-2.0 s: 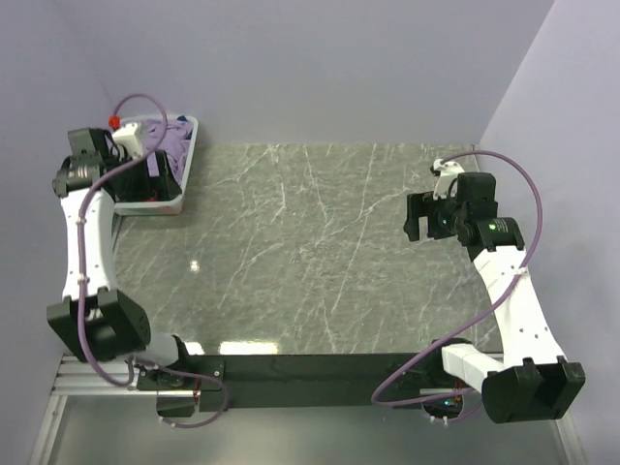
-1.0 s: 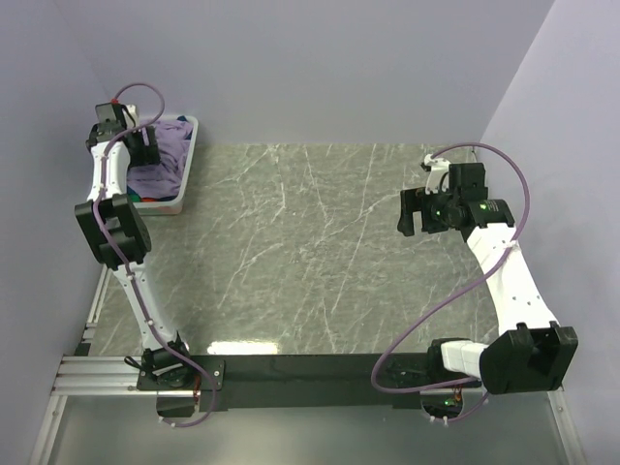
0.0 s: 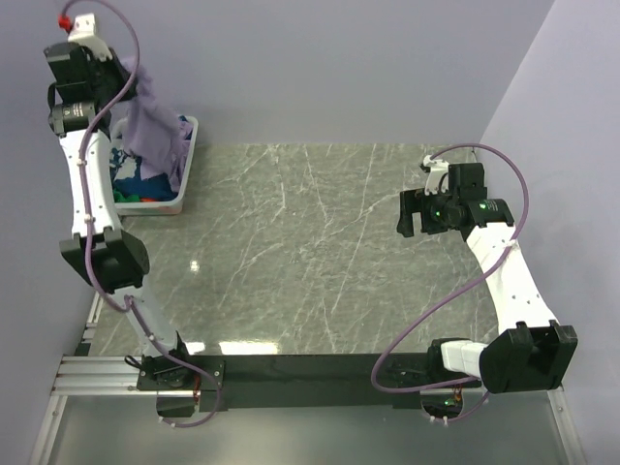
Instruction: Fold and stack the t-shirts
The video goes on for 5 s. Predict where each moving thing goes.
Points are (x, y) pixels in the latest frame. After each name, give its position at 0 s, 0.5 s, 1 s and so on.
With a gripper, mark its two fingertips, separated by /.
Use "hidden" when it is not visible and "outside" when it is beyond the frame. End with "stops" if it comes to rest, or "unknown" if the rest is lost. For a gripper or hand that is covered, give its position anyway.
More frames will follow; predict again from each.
purple t-shirt: (153, 131) (241, 123) (333, 169) (322, 219) (312, 263) (309, 260) (305, 257) (302, 255) (292, 261) (283, 268) (293, 272)
robot's left gripper: (138, 78)/(138, 78) outside (236, 72)/(236, 72) (204, 188)/(223, 188) (301, 209)/(311, 225) (344, 218)/(350, 237) (348, 236)/(350, 243) (344, 239)/(344, 239) (244, 322)/(244, 322) (234, 270)/(236, 286) (228, 233)/(246, 246)
robot's right gripper: (399, 228)/(428, 223) (403, 223)/(433, 220) (409, 220)/(439, 217) (404, 236)/(429, 233) (395, 256)/(409, 259) (409, 254)/(422, 259) (416, 253)/(429, 258) (419, 252)/(431, 258) (412, 248)/(425, 253) (365, 250)/(381, 251) (347, 266)/(357, 264)

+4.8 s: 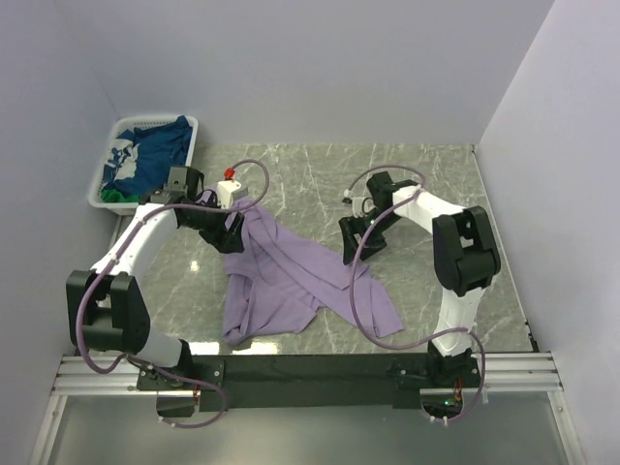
purple t-shirt: (288, 272) (304, 271) (322, 262) (322, 261) (321, 261) (326, 257) stops
robot's left gripper: (229, 235)/(244, 249) (228, 236)/(246, 245) (241, 248)/(258, 260) (246, 242)/(261, 254) (247, 254)/(263, 267) (251, 266)/(251, 266) (250, 265)/(252, 267) (250, 265)/(254, 268) (249, 265)/(254, 268) (249, 265)/(254, 268) (244, 259)/(257, 268)
robot's right gripper: (345, 263)/(361, 259) (367, 262)/(367, 262) (414, 236)/(425, 236) (392, 251)/(397, 249) (396, 265)/(399, 263) (409, 228)/(409, 228) (427, 220)/(440, 217) (409, 229)/(413, 227) (411, 231)/(416, 229) (415, 218)/(420, 216) (420, 193)/(435, 189)

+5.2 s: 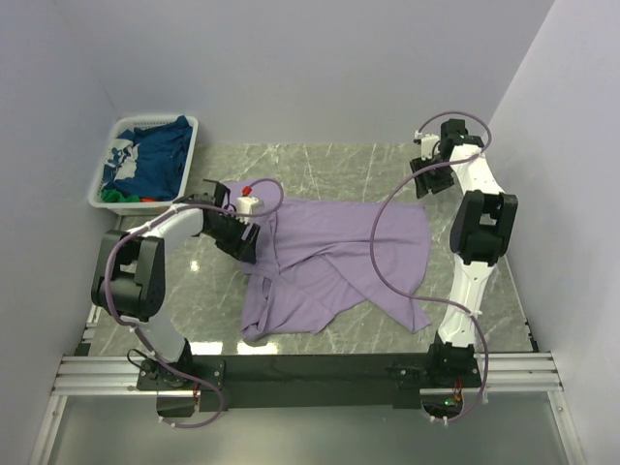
purple t-shirt: (329, 254) (325, 253) (324, 252) (324, 252) (324, 252) (324, 252) (328, 229) (331, 147) (339, 141) (344, 154) (331, 245)
robot's left gripper: (241, 252)/(256, 261) (229, 212)/(247, 220) (216, 188)/(236, 193) (214, 186)/(234, 189) (218, 189)/(236, 192) (223, 186)/(232, 187) (230, 167)/(230, 167) (190, 60)/(190, 60) (169, 32)/(169, 32) (148, 22)/(148, 22) outside
robot's right gripper: (417, 197)/(430, 193) (412, 209)/(421, 206) (419, 212)/(419, 212) (421, 209)/(421, 209) (422, 206)/(422, 206) (422, 206)/(422, 206) (429, 182)/(429, 182) (496, 98)/(496, 98) (534, 71)/(534, 71) (551, 69)/(551, 69) outside

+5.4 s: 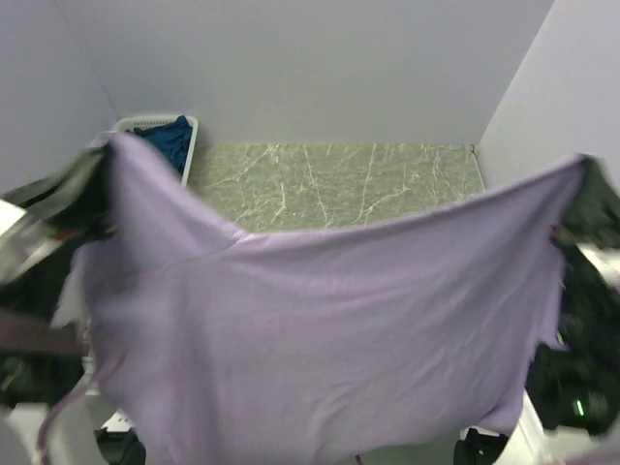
purple t-shirt: (320, 325) (325, 285) (325, 253) (325, 230) stops
robot's left gripper: (109, 134)/(109, 134) (223, 209)/(223, 209) (233, 166)/(233, 166) (228, 143)/(242, 147) (222, 157)/(241, 164) (242, 222)/(258, 230) (239, 230)/(257, 238) stops
robot's right gripper: (592, 147)/(592, 147) (442, 205)/(442, 205) (440, 178)/(440, 178) (429, 162)/(445, 157) (432, 164)/(443, 159) (418, 220)/(426, 218) (415, 231)/(423, 229) (419, 233)/(419, 233) (445, 227)/(445, 227) (419, 237)/(429, 235) (417, 230)/(427, 227)

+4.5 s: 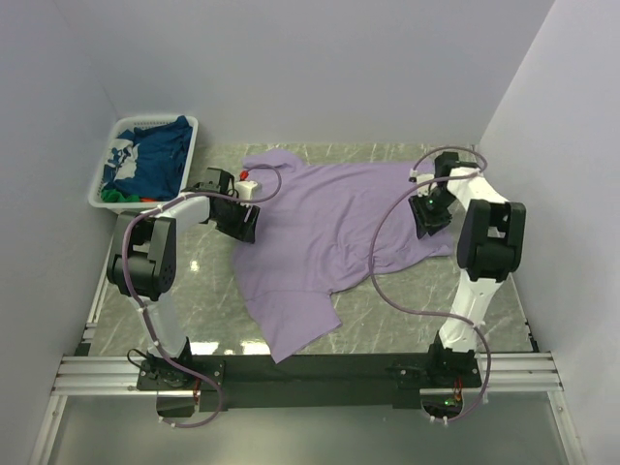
purple t-shirt: (325, 232) (325, 232) (325, 232) (326, 234) (330, 238) (333, 240) (333, 242) (331, 245) (329, 248) (329, 249) (329, 254)
robot's left gripper: (239, 235)/(254, 242) (239, 234)/(255, 241) (239, 234)/(254, 241) (239, 234)/(253, 240) (236, 232)/(250, 238) (247, 260)/(255, 279) (260, 314)/(258, 327) (238, 325)/(238, 325) (231, 308)/(225, 325) (250, 259)/(255, 271) (242, 281)/(247, 291)
robot's right gripper: (419, 237)/(429, 235) (417, 230)/(427, 227) (420, 232)/(420, 232) (443, 238)/(443, 238) (458, 293)/(458, 293) (458, 296)/(458, 296) (458, 295)/(458, 295) (462, 294)/(462, 294) (451, 288)/(468, 278) (428, 250)/(436, 247) (424, 270)/(433, 266)

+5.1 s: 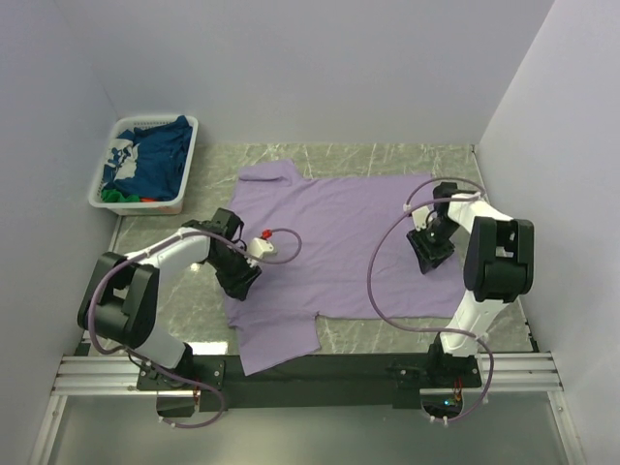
robot's left gripper: (239, 287)/(245, 298) (234, 168)/(250, 178) (234, 161)/(252, 167) (232, 165)/(251, 171) (227, 165)/(246, 172) (227, 172)/(245, 179) (227, 172)/(245, 179) (226, 164)/(242, 170) (232, 172)/(248, 175) (244, 171)/(256, 174) (251, 167)/(251, 167)
robot's right gripper: (423, 271)/(433, 266) (427, 180)/(442, 179) (425, 175)/(439, 176) (418, 176)/(434, 174) (420, 184)/(437, 180) (417, 193)/(440, 186) (420, 192)/(426, 191) (422, 193)/(422, 193) (424, 179)/(424, 179) stops

